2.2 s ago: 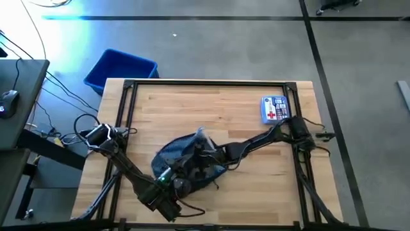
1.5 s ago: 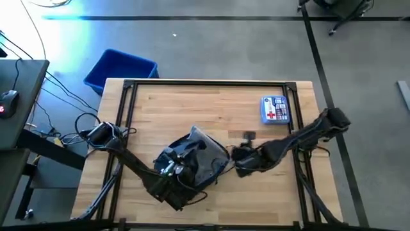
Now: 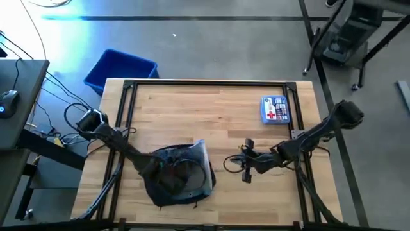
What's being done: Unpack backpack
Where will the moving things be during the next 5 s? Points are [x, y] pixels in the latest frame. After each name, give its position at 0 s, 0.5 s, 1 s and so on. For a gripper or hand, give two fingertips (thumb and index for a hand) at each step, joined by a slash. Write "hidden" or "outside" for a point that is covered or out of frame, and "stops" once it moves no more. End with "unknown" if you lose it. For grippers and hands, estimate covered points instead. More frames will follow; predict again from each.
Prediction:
navy blue backpack: [179, 175] [183, 153] [186, 131] [187, 127] [186, 128] [185, 128] [182, 125] stops
blue first aid kit: [275, 110] [275, 110] [275, 110] [262, 120] [245, 132] [237, 146] stops
translucent plastic bag: [197, 167] [201, 149] [205, 131] [206, 127] [206, 127] [204, 128] [202, 126] stops
left gripper: [186, 179]/[188, 182] [193, 158]/[195, 162] [201, 138]/[201, 142] [206, 133]/[206, 138] [211, 133]/[211, 138] [212, 139]/[213, 142] [211, 136]/[212, 140] stops
right gripper: [233, 158]/[233, 162] [246, 139]/[250, 143] [259, 120]/[267, 124] [251, 124]/[259, 128] [238, 133]/[245, 138] [252, 133]/[258, 141] [253, 140]/[256, 147] [251, 139]/[254, 146] [247, 140]/[250, 148] [243, 141]/[246, 150] [241, 145]/[243, 151]
hand on the left: outside outside outside outside outside outside outside [8, 218]/[23, 214] [9, 213]/[23, 212] [10, 208]/[23, 209] [19, 212]/[25, 219]

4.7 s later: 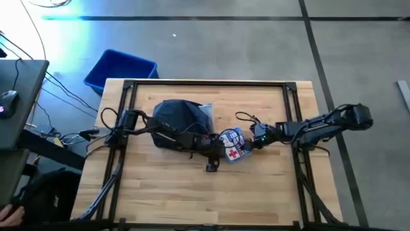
blue first aid kit: [235, 145] [236, 143] [237, 138] [238, 133] [239, 126] [239, 126] [238, 127] [233, 131] [230, 126] [233, 126] [233, 125]
left gripper: [211, 135]/[212, 139] [212, 134]/[213, 138] [207, 134]/[210, 137] [205, 130]/[208, 133] [208, 122]/[207, 128] [207, 119]/[205, 125] [205, 119]/[202, 124] [201, 130]/[199, 136] [199, 126]/[197, 133] [206, 127]/[201, 131] [205, 128]/[202, 134]
right gripper: [242, 142]/[245, 150] [240, 146]/[243, 151] [241, 145]/[243, 149] [243, 141]/[245, 145] [246, 136]/[247, 140] [247, 135]/[248, 139] [246, 136]/[247, 140] [240, 139]/[242, 143] [233, 135]/[234, 139] [238, 135]/[239, 139] [238, 134]/[239, 138]

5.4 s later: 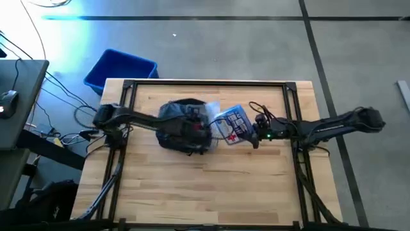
navy blue backpack: [184, 126] [215, 139] [215, 138] [215, 137] [215, 136] [212, 134] [211, 134] [211, 134] [211, 134] [206, 137] [201, 141]
blue first aid kit: [234, 124] [220, 134] [224, 135] [227, 135] [231, 135] [226, 134] [224, 132] [226, 132] [230, 133] [218, 131] [209, 128]
translucent plastic bag: [206, 125] [231, 147] [231, 140] [231, 133] [231, 126] [224, 123] [222, 122] [222, 121] [222, 121] [213, 117] [206, 117]
left gripper: [205, 130]/[202, 136] [202, 120]/[204, 123] [204, 124]/[205, 127] [205, 128]/[207, 131] [206, 132]/[209, 135] [208, 132]/[210, 135] [208, 132]/[210, 135] [208, 132]/[210, 135] [208, 132]/[210, 135] [212, 135]/[214, 139] [215, 137]/[216, 141]
right gripper: [238, 133]/[240, 137] [225, 140]/[227, 144] [227, 139]/[229, 143] [228, 138]/[230, 142] [229, 137]/[231, 141] [225, 132]/[227, 136] [224, 130]/[227, 134] [231, 128]/[234, 135] [245, 123]/[249, 132] [229, 130]/[233, 133] [223, 130]/[226, 134]

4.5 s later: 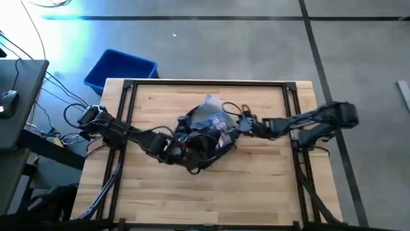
navy blue backpack: [206, 137] [201, 141] [199, 139] [198, 139] [198, 137] [198, 135] [197, 137] [191, 141] [189, 138] [182, 129] [180, 126]
blue first aid kit: [218, 131] [209, 128] [211, 129] [211, 129] [211, 131] [212, 133] [203, 150] [194, 158] [189, 153] [182, 142] [179, 138]
translucent plastic bag: [213, 117] [206, 117] [208, 119] [208, 119] [208, 118] [208, 118] [215, 137] [212, 148] [210, 147] [201, 134] [200, 133]
left gripper: [212, 135]/[214, 139] [215, 137]/[216, 141] [220, 116]/[218, 122] [217, 112]/[213, 118] [198, 133]/[198, 138] [179, 154]/[182, 157] [187, 145]/[189, 150] [188, 158]/[190, 163] [186, 161]/[193, 163] [186, 150]/[192, 152] [185, 145]/[191, 147]
right gripper: [229, 130]/[233, 133] [223, 130]/[226, 134] [244, 144]/[246, 151] [245, 143]/[247, 151] [234, 129]/[236, 135] [224, 114]/[225, 119] [213, 144]/[213, 148] [209, 158]/[208, 163] [211, 161]/[210, 166] [204, 152]/[202, 156] [205, 154]/[203, 159]

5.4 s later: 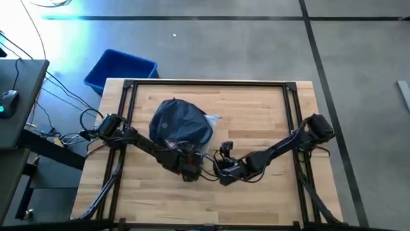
navy blue backpack: [181, 128] [186, 141] [186, 148] [185, 149] [184, 149] [184, 148] [176, 151] [167, 154] [164, 155] [169, 156] [177, 157]
blue first aid kit: [179, 141] [181, 155] [180, 162] [179, 164] [179, 164] [179, 164] [173, 166] [168, 168] [166, 169] [169, 169] [173, 169]
translucent plastic bag: [201, 137] [206, 156] [206, 165] [205, 166] [204, 166] [203, 165] [197, 163] [191, 160] [189, 159] [193, 160] [201, 162]
left gripper: [186, 146]/[192, 148] [184, 162]/[189, 163] [182, 173]/[186, 175] [182, 177]/[185, 179] [182, 177]/[185, 180] [182, 178]/[184, 180] [176, 180]/[179, 182] [170, 181]/[174, 185] [168, 178]/[172, 182] [170, 176]/[174, 179] [172, 176]/[176, 178]
right gripper: [206, 155]/[204, 160] [198, 167]/[196, 171] [190, 173]/[188, 177] [185, 173]/[184, 177] [183, 172]/[183, 177] [181, 171]/[181, 176] [177, 171]/[178, 175] [173, 170]/[174, 174] [171, 169]/[173, 173] [173, 170]/[174, 174] [176, 172]/[176, 176]

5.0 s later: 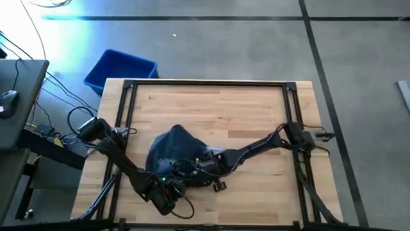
navy blue backpack: [177, 157] [179, 157] [179, 155] [174, 160] [169, 166] [163, 171] [158, 169] [156, 169] [167, 164] [174, 162] [181, 160]
blue first aid kit: [173, 169] [176, 171] [175, 171] [170, 176] [166, 180] [161, 184] [154, 182] [152, 180] [163, 175] [167, 171] [172, 167]
translucent plastic bag: [201, 162] [201, 167] [198, 176] [195, 181] [191, 186] [188, 191] [176, 194] [174, 191] [180, 185] [179, 187] [177, 188]
left gripper: [172, 176]/[176, 178] [177, 175]/[180, 178] [173, 181]/[176, 184] [166, 188]/[168, 191] [158, 195]/[161, 198] [151, 203]/[153, 206] [145, 198]/[148, 200] [144, 196]/[147, 198] [152, 191]/[154, 194] [154, 196]/[155, 201] [156, 200]/[156, 208]
right gripper: [176, 172]/[176, 176] [178, 175]/[178, 178] [170, 176]/[172, 180] [175, 173]/[176, 177] [179, 170]/[181, 174] [184, 166]/[186, 171] [179, 173]/[181, 178] [172, 168]/[174, 173] [180, 173]/[181, 177] stops

